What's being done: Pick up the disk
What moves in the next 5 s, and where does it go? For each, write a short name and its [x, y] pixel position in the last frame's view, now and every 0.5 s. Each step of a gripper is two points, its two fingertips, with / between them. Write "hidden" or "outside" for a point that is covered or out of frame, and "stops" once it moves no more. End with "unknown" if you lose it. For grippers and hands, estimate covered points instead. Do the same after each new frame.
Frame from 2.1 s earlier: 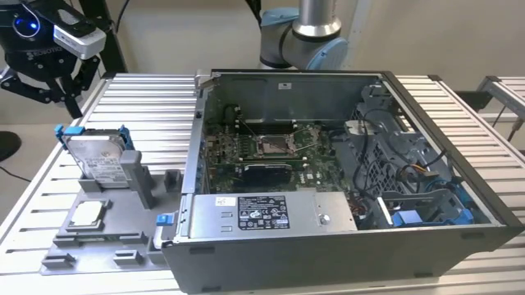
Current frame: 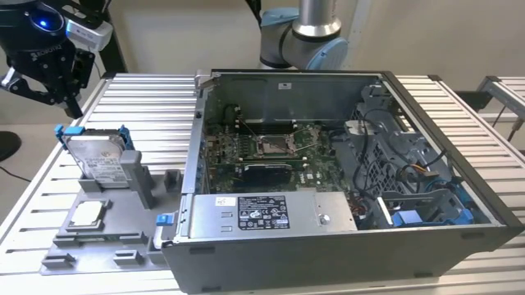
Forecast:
black robot gripper: [75, 117]/[79, 115] [75, 117]/[78, 115] [75, 117]/[78, 115] [73, 117]/[76, 115] [72, 117]/[75, 115] [71, 118]/[74, 115] [69, 119]/[72, 116] [67, 121]/[69, 118] stops

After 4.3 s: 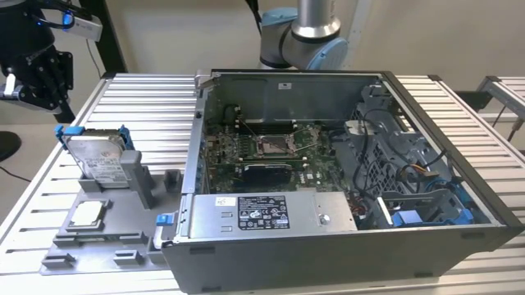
black robot gripper: [66, 121]/[68, 118] [66, 121]/[67, 118] [66, 121]/[67, 118] [61, 125]/[70, 114] [57, 130]/[73, 110] [58, 132]/[74, 111] [59, 133]/[76, 112] [61, 136]/[77, 114] [64, 140]/[80, 118] [66, 142]/[81, 120] [68, 143]/[82, 121]

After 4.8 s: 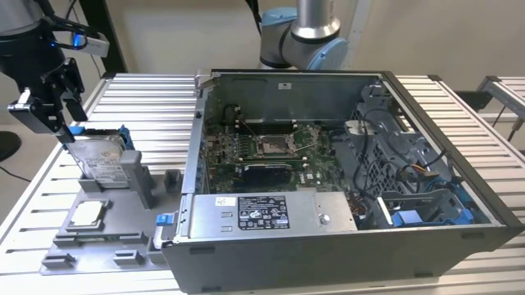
black robot gripper: [67, 143]/[81, 120] [69, 143]/[82, 121] [71, 144]/[83, 122] [73, 146]/[85, 124] [74, 148]/[86, 126] [73, 149]/[86, 127] [73, 150]/[85, 127] [74, 151]/[86, 129] [76, 152]/[88, 130] stops

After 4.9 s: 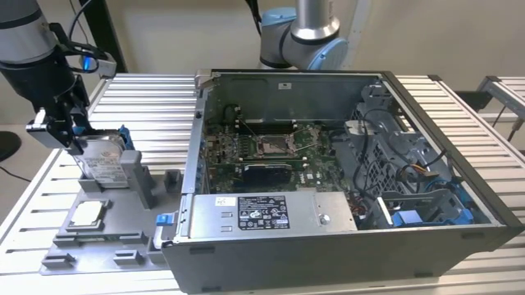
black robot gripper: [76, 154]/[89, 133] [77, 155]/[89, 134] [78, 156]/[90, 135] [79, 157]/[90, 136] [79, 158]/[91, 137] [80, 158]/[91, 137] [80, 159]/[91, 138] [80, 158]/[90, 139] [81, 157]/[89, 141] stops

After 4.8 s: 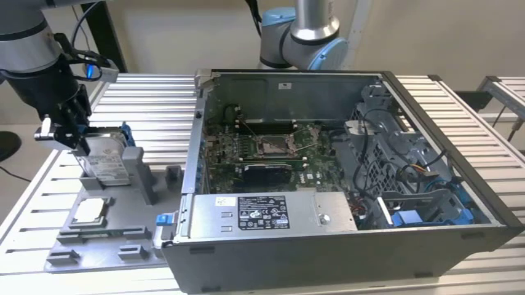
hard disk in blue caddy: [101, 154] [101, 154] [101, 155] [101, 155] [101, 154] [102, 152] [102, 152] [101, 151] [100, 149] [99, 146] [98, 144]

